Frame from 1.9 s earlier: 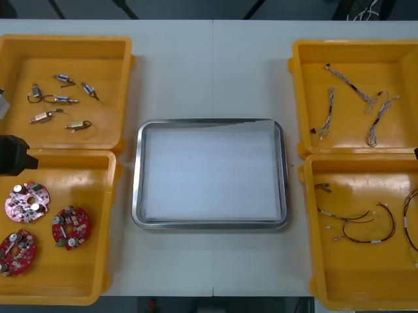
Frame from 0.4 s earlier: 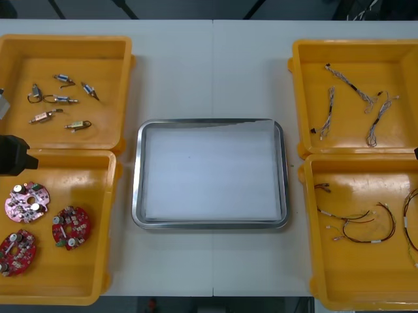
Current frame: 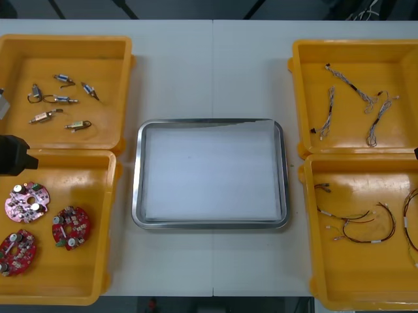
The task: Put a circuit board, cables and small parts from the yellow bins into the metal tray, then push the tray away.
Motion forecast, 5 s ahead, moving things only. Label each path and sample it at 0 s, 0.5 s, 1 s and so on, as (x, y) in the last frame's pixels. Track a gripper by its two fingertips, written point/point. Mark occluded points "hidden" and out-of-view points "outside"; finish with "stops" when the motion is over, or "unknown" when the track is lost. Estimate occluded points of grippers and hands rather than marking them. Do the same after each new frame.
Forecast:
left gripper: (37, 164)/(10, 170) (37, 164)/(10, 170) (37, 164)/(10, 170) (37, 164)/(10, 170) (37, 164)/(10, 170) (37, 164)/(10, 170) (39, 164)/(11, 170) (28, 167)/(2, 173) (13, 191)/(0, 198) (9, 201)/(0, 209) (6, 212)/(0, 220)
right gripper: (417, 156)/(417, 166) (417, 156)/(417, 166) (417, 156)/(417, 166) (417, 156)/(417, 166) (417, 156)/(417, 166) (417, 156)/(417, 166) (415, 164)/(417, 173) outside (416, 202)/(417, 208) (411, 208)/(417, 215) (405, 214)/(417, 221)

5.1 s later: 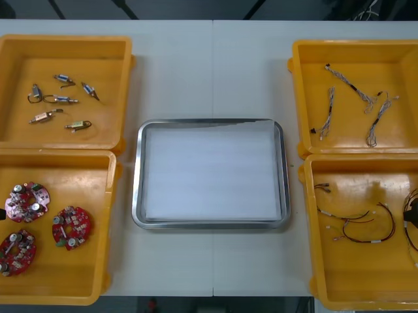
round red circuit board: (16, 252) (16, 252) (16, 252) (16, 252) (16, 252) (14, 254) (13, 255) (8, 242) (2, 227) (0, 202) (8, 187)
red, black and yellow cable: (413, 225) (413, 225) (413, 225) (414, 225) (415, 225) (417, 218) (417, 210) (411, 190) (403, 168) (388, 154) (383, 151)
left gripper: (5, 215)/(0, 223) (12, 223)/(0, 232) (19, 232)/(0, 241) (22, 234)/(0, 244) (24, 234)/(0, 245) (21, 236)/(1, 245) (19, 237)/(3, 245) (14, 225)/(2, 232) (8, 209)/(0, 216) (1, 184)/(0, 191) (20, 168)/(4, 175)
right gripper: (404, 216)/(417, 223) (399, 219)/(417, 226) (394, 223)/(417, 230) (399, 226)/(417, 231) (406, 228)/(417, 231) (412, 220)/(417, 223) (417, 212)/(417, 214) (413, 192)/(415, 194) (406, 170)/(411, 171) (391, 156)/(396, 157) (387, 153)/(392, 154)

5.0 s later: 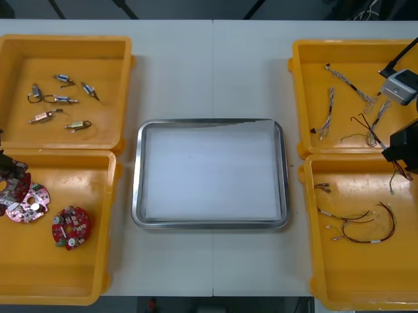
round red circuit board: (8, 187) (81, 172) (139, 179) (169, 188) (174, 191) stops
red, black and yellow cable: (383, 151) (385, 153) (384, 154) (383, 154) (383, 154) (383, 154) (383, 154) (371, 151) (328, 148) (270, 170) (242, 187)
left gripper: (20, 168)/(4, 175) (89, 154)/(74, 160) (146, 162)/(132, 168) (174, 172)/(161, 178) (180, 175)/(165, 182) (179, 169)/(158, 178) (161, 142)/(134, 153) (101, 107)/(70, 119) (34, 61)/(3, 74) (8, 31)/(0, 44) (13, 34)/(0, 47)
right gripper: (387, 153)/(392, 154) (388, 156)/(394, 157) (388, 157)/(393, 158) (387, 157)/(393, 158) (387, 157)/(393, 158) (387, 157)/(393, 158) (387, 157)/(393, 158) (375, 155)/(380, 155) (332, 152)/(337, 150) (273, 171)/(277, 168) (245, 188)/(249, 185)

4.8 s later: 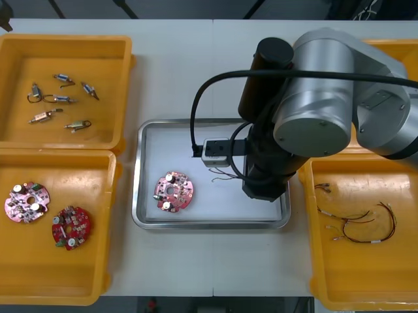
red, black and yellow cable: (244, 181) (238, 195) (236, 197) stops
small metal solenoid: (35, 93) (35, 93) (35, 93) (35, 93) (35, 93) (35, 93) (35, 93) (35, 93) hidden hidden (31, 77)
left gripper: (11, 29)/(0, 43) (17, 40)/(0, 53) (28, 55)/(3, 68) (34, 62)/(8, 74) (37, 71)/(13, 82) (39, 80)/(16, 91) (41, 87)/(19, 98) (42, 91)/(23, 100) (41, 90)/(27, 97) (40, 89)/(30, 94) (36, 75)/(25, 80)
right gripper: (248, 182)/(251, 179) (242, 198)/(246, 194) (239, 201)/(242, 198) (236, 209)/(245, 198) (246, 208)/(258, 193) (269, 187)/(286, 174) (304, 152)/(326, 148) (338, 126)/(362, 129) (365, 116)/(390, 122) (393, 106)/(417, 115) (378, 99)/(404, 110)

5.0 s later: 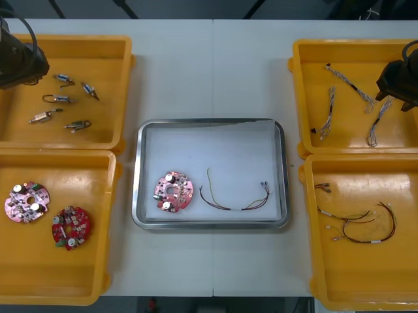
small metal solenoid: (31, 77) (31, 79) (58, 86) (98, 95) hidden hidden hidden hidden hidden hidden (166, 151)
grey twisted cable bundle: (380, 117) (380, 117) (380, 117) (380, 117) (379, 118) (379, 119) (380, 117) (385, 109) (373, 91) (361, 86) (343, 92)
left gripper: (36, 75)/(25, 80) (36, 77)/(25, 82) (64, 84)/(53, 88) (104, 92)/(93, 98) (143, 111)/(133, 117) (165, 131)/(155, 136) (170, 144)/(161, 150) (173, 147)/(159, 155) (176, 143)/(156, 157) (131, 108)/(110, 130) (77, 73)/(60, 100)
right gripper: (378, 99)/(404, 110) (373, 106)/(396, 118) (369, 115)/(390, 128) (367, 122)/(387, 136) (366, 124)/(386, 138) (373, 128)/(380, 133) (376, 124)/(381, 126) (385, 113)/(390, 114) (376, 96)/(380, 95) (367, 91)/(371, 89) (351, 97)/(355, 94)

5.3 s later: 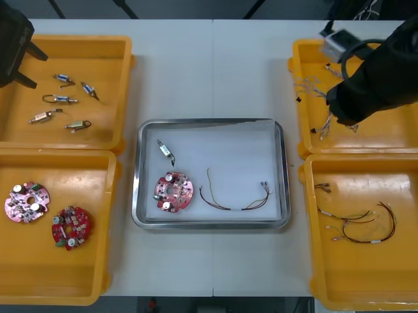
grey twisted cable bundle: (326, 103) (266, 136) (243, 146) (236, 152) (234, 158) stops
small metal solenoid: (44, 116) (44, 116) (44, 116) (44, 116) (44, 116) (44, 116) (44, 116) (44, 116) (43, 118) (29, 108) (24, 104)
left gripper: (46, 58)/(35, 86) (27, 69)/(21, 95) (18, 79)/(15, 103) (33, 91)/(31, 113) (48, 100)/(45, 122) (49, 104)/(46, 124) (50, 107)/(46, 125) (50, 110)/(46, 126) (47, 113)/(45, 124) (35, 105)/(30, 114) (32, 101)/(25, 109)
right gripper: (333, 108)/(337, 105) (273, 138)/(276, 134) (252, 147)/(254, 143) (245, 153)/(246, 149) (244, 162)/(248, 142) (276, 140)/(287, 125) (308, 117)/(326, 109) (340, 102)/(364, 99) (371, 115)/(399, 114) (387, 132)/(416, 136) (387, 149)/(416, 155)

